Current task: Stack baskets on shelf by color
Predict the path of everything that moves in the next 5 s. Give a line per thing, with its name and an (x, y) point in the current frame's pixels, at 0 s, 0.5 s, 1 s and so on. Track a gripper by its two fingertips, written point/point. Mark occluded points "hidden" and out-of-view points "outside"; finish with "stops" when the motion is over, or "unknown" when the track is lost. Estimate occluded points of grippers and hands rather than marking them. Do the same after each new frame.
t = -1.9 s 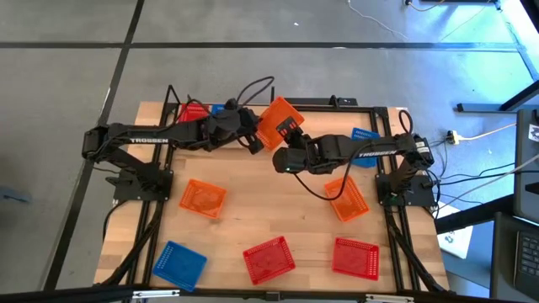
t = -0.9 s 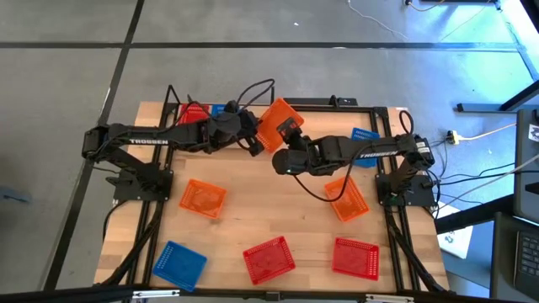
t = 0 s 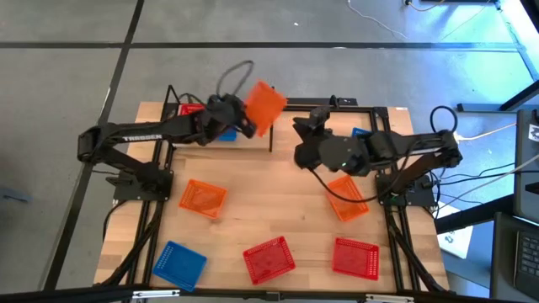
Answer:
orange plastic basket: (262, 108) (251, 101) (252, 110) (254, 118) (254, 120) (254, 122) stops
robot's left gripper: (247, 104)/(247, 104) (238, 107)/(238, 107) (240, 118)/(240, 118) (242, 124)/(242, 124) (243, 126)/(243, 126) (243, 127)/(243, 127) (244, 128)/(245, 128) (243, 125)/(246, 125) (246, 123)/(248, 125) (226, 180)/(226, 184) (186, 225)/(185, 229)
robot's right gripper: (293, 124)/(294, 118) (293, 123)/(294, 117) (293, 123)/(294, 117) (293, 123)/(294, 117) (293, 123)/(294, 117) (293, 123)/(294, 117) (293, 123)/(294, 117) (294, 123)/(294, 117) (297, 121)/(298, 114) (299, 150)/(299, 142) (303, 220)/(300, 213)

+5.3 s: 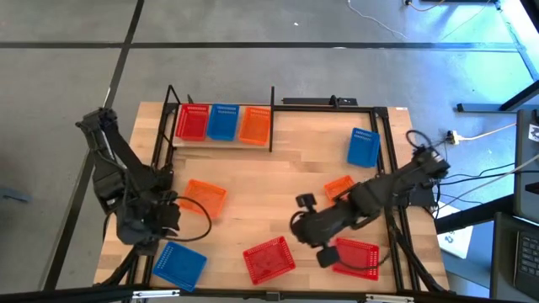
red plastic basket: (269, 260) (269, 260) (269, 260) (268, 257) (266, 250) (250, 225) (245, 211) (245, 208) (245, 207) (248, 178) (250, 174)
robot's left gripper: (179, 232)/(178, 236) (180, 230)/(179, 234) (182, 229)/(180, 233) (182, 228)/(181, 233) (182, 228)/(181, 233) (184, 235)/(182, 239) (183, 226)/(183, 230) (187, 221)/(187, 224) (193, 213)/(193, 218) (220, 173)/(221, 179) (233, 164)/(233, 170)
robot's right gripper: (299, 241)/(296, 234) (283, 242)/(281, 236) (276, 245)/(273, 239) (273, 246)/(271, 241) (270, 238)/(270, 238) (257, 202)/(257, 202) (255, 190)/(255, 190) (255, 189)/(255, 189) (255, 188)/(255, 188) (261, 161)/(261, 161) (261, 155)/(261, 155)

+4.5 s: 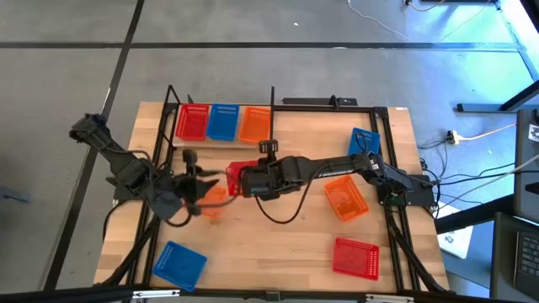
red plastic basket: (248, 178) (250, 174) (250, 171) (251, 171) (250, 170) (252, 171) (253, 175) (253, 176) (248, 164) (226, 139) (204, 113)
robot's left gripper: (220, 173)/(221, 179) (233, 164)/(233, 170) (238, 163)/(238, 169) (237, 160)/(238, 165) (237, 158)/(238, 163) (239, 158)/(240, 163) (241, 163)/(241, 163) (241, 164)/(241, 164) (237, 150)/(237, 150) (206, 106)/(206, 106) (179, 111)/(179, 111)
robot's right gripper: (261, 161)/(261, 161) (261, 155)/(261, 155) (262, 155)/(262, 155) (262, 155)/(262, 155) (261, 155)/(261, 155) (261, 155)/(261, 155) (262, 158)/(261, 156) (262, 157)/(260, 151) (265, 155)/(264, 148) (281, 134)/(282, 125) (291, 118)/(293, 108)

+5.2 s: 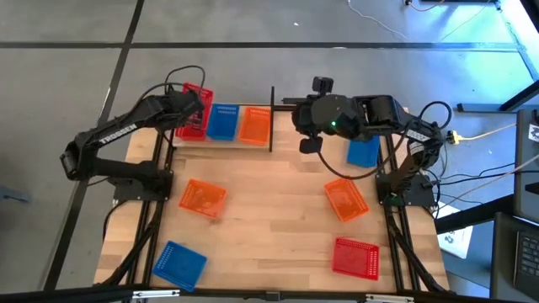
red plastic basket: (195, 103) (195, 112) (196, 119) stops
robot's left gripper: (178, 114)/(178, 114) (179, 118)/(179, 118) (181, 121)/(181, 121) (180, 120)/(181, 121) (181, 118)/(183, 119) (182, 111)/(184, 111) (183, 113)/(183, 113) (183, 114)/(183, 114) (198, 119)/(198, 119) (198, 147)/(198, 147) (197, 167)/(197, 167)
robot's right gripper: (293, 113)/(294, 103) (296, 108)/(298, 99) (296, 108)/(298, 99) (296, 109)/(298, 100) (296, 109)/(298, 100) (296, 108)/(298, 99) (296, 108)/(298, 99) (296, 108)/(298, 99) (304, 122)/(304, 113) (323, 140)/(327, 134) (347, 189)/(351, 185)

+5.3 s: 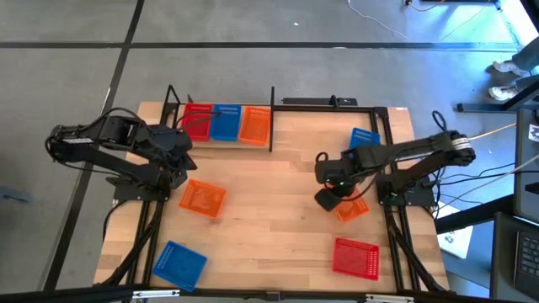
orange plastic basket: (346, 199) (345, 198) (344, 197) (337, 189) (323, 171) (313, 153) (310, 134) (306, 125) (306, 126) (304, 126) (301, 127)
robot's left gripper: (197, 168)/(197, 168) (197, 168)/(197, 168) (197, 168)/(197, 168) (197, 170)/(197, 170) (207, 163)/(207, 168) (243, 141)/(242, 147) (265, 136)/(265, 142) (279, 143)/(277, 148) (288, 140)/(286, 145) stops
robot's right gripper: (330, 204)/(335, 200) (330, 206)/(335, 202) (328, 205)/(332, 202) (321, 199)/(321, 199) (310, 179)/(310, 179) (316, 170)/(316, 170) (317, 151)/(317, 151) (316, 140)/(316, 140) (315, 140)/(315, 140) (315, 141)/(315, 141) (310, 140)/(308, 138)

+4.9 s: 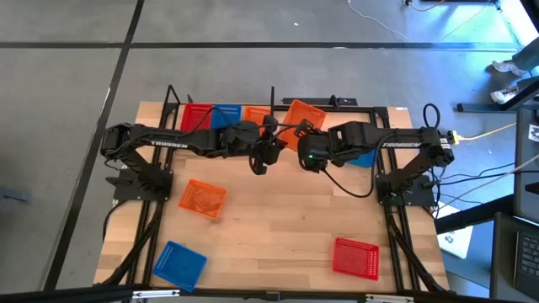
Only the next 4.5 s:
orange plastic basket: (302, 126) (296, 128) (293, 129) (267, 113) (250, 106) (250, 113) (254, 118) (255, 119) (255, 122) (258, 119)
robot's left gripper: (288, 142)/(288, 143) (287, 148)/(287, 148) (283, 147)/(283, 147) (270, 126)/(270, 126) (245, 128)/(245, 128) (246, 130)/(246, 130) (249, 132)/(249, 132) (250, 132)/(250, 132) (250, 132)/(250, 135) (252, 124)/(252, 127)
robot's right gripper: (311, 140)/(310, 139) (308, 140)/(304, 136) (310, 136)/(305, 129) (314, 126)/(312, 118) (320, 117)/(320, 107) (320, 116)/(321, 106) (319, 115)/(321, 105) (319, 115)/(320, 104) (320, 111)/(322, 100) (320, 111)/(322, 100)

